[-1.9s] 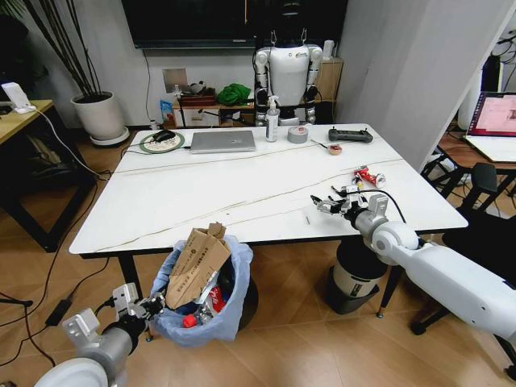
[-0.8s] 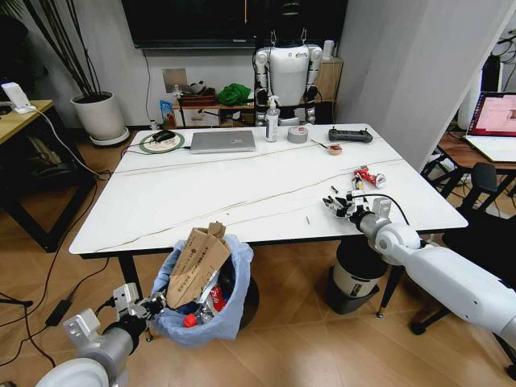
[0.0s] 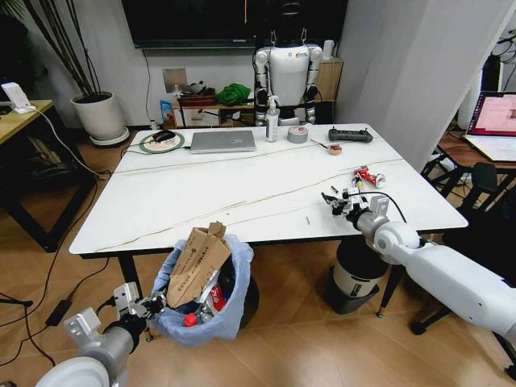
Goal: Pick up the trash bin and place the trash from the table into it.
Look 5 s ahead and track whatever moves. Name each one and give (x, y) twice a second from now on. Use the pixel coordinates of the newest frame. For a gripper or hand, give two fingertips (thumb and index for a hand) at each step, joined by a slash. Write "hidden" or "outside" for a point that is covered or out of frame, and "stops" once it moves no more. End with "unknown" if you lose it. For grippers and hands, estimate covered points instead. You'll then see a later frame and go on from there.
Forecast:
trash bin with blue liner: (206, 289) (206, 289) (207, 287) (212, 289) (215, 291) (216, 296) (209, 310) (210, 307) (211, 304) stops
small dark scrap: (323, 195) (270, 169) (217, 233) (205, 245) (196, 255) hidden hidden hidden hidden hidden hidden
robot's left gripper: (168, 286)/(168, 286) (169, 286)/(169, 286) (170, 283)/(170, 283) (176, 285)/(176, 285) (179, 286)/(179, 285) (179, 290)/(179, 290) (172, 304)/(172, 304) (174, 299)/(174, 299) stops
robot's right gripper: (326, 197)/(326, 197) (306, 178)/(306, 178) (246, 208)/(246, 208) (207, 248)/(207, 248) (205, 259)/(205, 259) (207, 250)/(204, 267) (268, 175)/(248, 191) (322, 178)/(300, 180) (333, 183)/(312, 185) (341, 186)/(321, 187) (339, 190)/(326, 190)

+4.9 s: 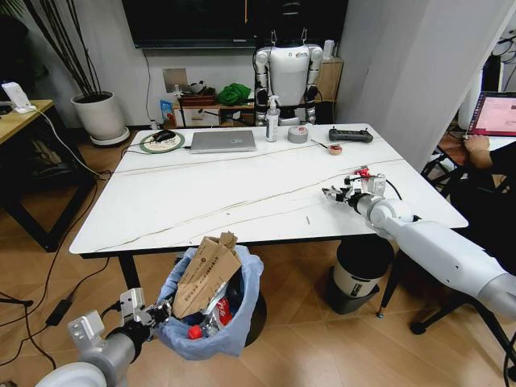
trash bin with blue liner: (212, 302) (212, 302) (214, 301) (218, 298) (218, 297) (217, 297) (218, 293) (217, 292) (216, 295) (214, 298) (212, 301)
small dark scrap: (335, 189) (335, 189) (330, 189) (315, 185) (277, 156) (215, 202) (225, 241) hidden hidden hidden hidden
robot's left gripper: (175, 295)/(175, 295) (175, 294)/(175, 294) (176, 294)/(176, 293) (180, 291)/(180, 291) (181, 290)/(181, 290) (180, 289)/(180, 289) (181, 287)/(181, 287) (180, 286)/(180, 286) (179, 285)/(179, 285) (177, 295)/(177, 295) (174, 295)/(174, 295)
robot's right gripper: (341, 189)/(325, 189) (336, 191)/(332, 191) (332, 191)/(332, 191) (317, 186)/(317, 186) (277, 159)/(277, 159) (224, 208)/(224, 209) (232, 247)/(232, 247) (227, 257)/(227, 257) (228, 251)/(220, 265) (274, 188)/(255, 202) (362, 187)/(339, 194)

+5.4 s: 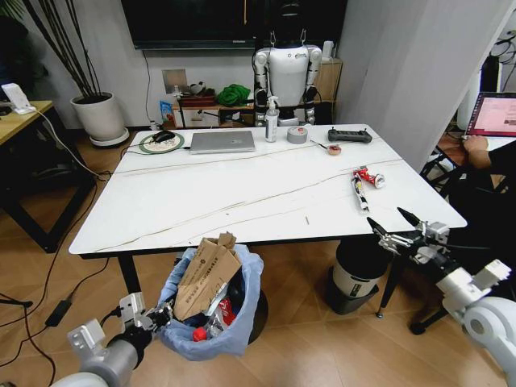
trash bin with blue liner: (213, 303) (213, 309) (214, 312) (214, 313) (212, 316) (210, 320) (212, 323) (211, 325) (210, 323) (209, 320) (209, 319)
long snack wrapper: (360, 193) (360, 193) (342, 193) (327, 193) (316, 193) (307, 193) (306, 193) (306, 193) (305, 193) (304, 193) (301, 187)
crushed red soda can: (370, 177) (370, 177) (352, 177) (339, 177) (328, 177) (320, 177) stops
human hand: (488, 141)/(482, 135) (489, 142)/(483, 136) (476, 141)/(470, 135) (465, 141)/(460, 135) (458, 141)/(452, 135) (451, 141)/(446, 135) stops
robot's left gripper: (175, 297)/(175, 297) (175, 303)/(175, 303) (175, 305)/(175, 305) (176, 306)/(176, 306) (176, 306)/(176, 306) (171, 312)/(171, 311) (177, 313)/(177, 313) (174, 314)/(174, 314) (173, 313)/(174, 312) (173, 310)/(173, 310) (173, 308)/(173, 308)
robot's right gripper: (397, 211)/(372, 220) (399, 227)/(374, 237) (401, 233)/(376, 244) (402, 236)/(377, 249) (404, 231)/(377, 243) (371, 192)/(345, 195) (361, 195)/(337, 196) (331, 194)/(308, 196) (318, 197)/(297, 199) (313, 202)/(299, 204) (306, 203)/(303, 203)

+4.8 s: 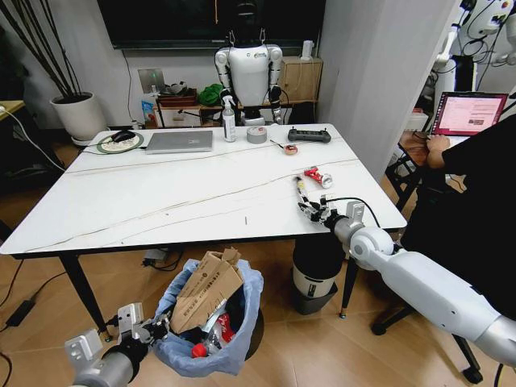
trash bin with blue liner: (209, 318) (209, 320) (210, 319) (212, 316) (213, 314) (213, 315) (211, 315) (209, 313) (207, 310) stops
long snack wrapper: (303, 193) (297, 176) (279, 156) (256, 161) (242, 204) (209, 238) (178, 258) (198, 268) (210, 277) (215, 280) (221, 283)
robot's right gripper: (309, 204)/(301, 204) (303, 197)/(303, 197) (306, 164)/(306, 164) (281, 178)/(281, 178) (288, 203)/(288, 204) (260, 229)/(260, 229) (204, 233)/(204, 234) (237, 247)/(237, 247) (239, 260)/(239, 260) (245, 265)/(245, 265) (244, 268)/(245, 270)

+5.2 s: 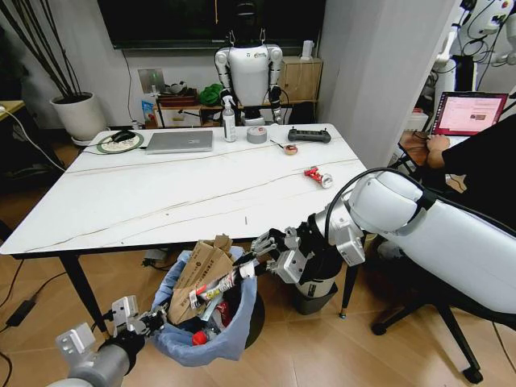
long snack wrapper: (223, 285) (227, 295) (228, 300) (229, 303) stops
robot's right gripper: (240, 266)/(248, 274) (228, 261)/(251, 287) (231, 252)/(257, 283) (243, 237)/(266, 268) (255, 223)/(275, 255) (294, 149)/(274, 171) (319, 157)/(298, 157) (333, 168)/(313, 170) (338, 172)/(319, 174) (337, 175)/(318, 177) (333, 177)/(313, 178)

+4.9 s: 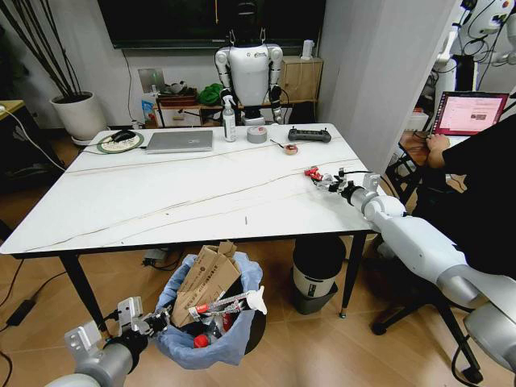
trash bin with blue liner: (211, 310) (210, 310) (210, 308) (211, 307) (210, 303) (210, 300) stops
long snack wrapper: (228, 306) (227, 305) (226, 302) (226, 301) (226, 298) (225, 295) (224, 294) stops
crushed red soda can: (318, 177) (316, 177) (316, 177) (314, 173) (306, 165) (282, 147) (248, 158) (215, 191) (182, 225) (178, 242) (181, 249)
robot's left gripper: (173, 303)/(173, 303) (172, 303)/(172, 303) (172, 301)/(172, 301) (172, 300)/(172, 299) (174, 295)/(174, 295) (173, 293)/(173, 293) (172, 294)/(172, 294) (171, 293)/(171, 293) stops
robot's right gripper: (334, 176)/(314, 178) (326, 177)/(310, 179) (322, 177)/(313, 178) (321, 178)/(312, 179) (316, 167)/(306, 169) (290, 146)/(281, 150) (251, 137)/(241, 144) (212, 177)/(203, 191) (190, 224)/(183, 242) (194, 239)/(187, 257) (198, 246)/(194, 265)

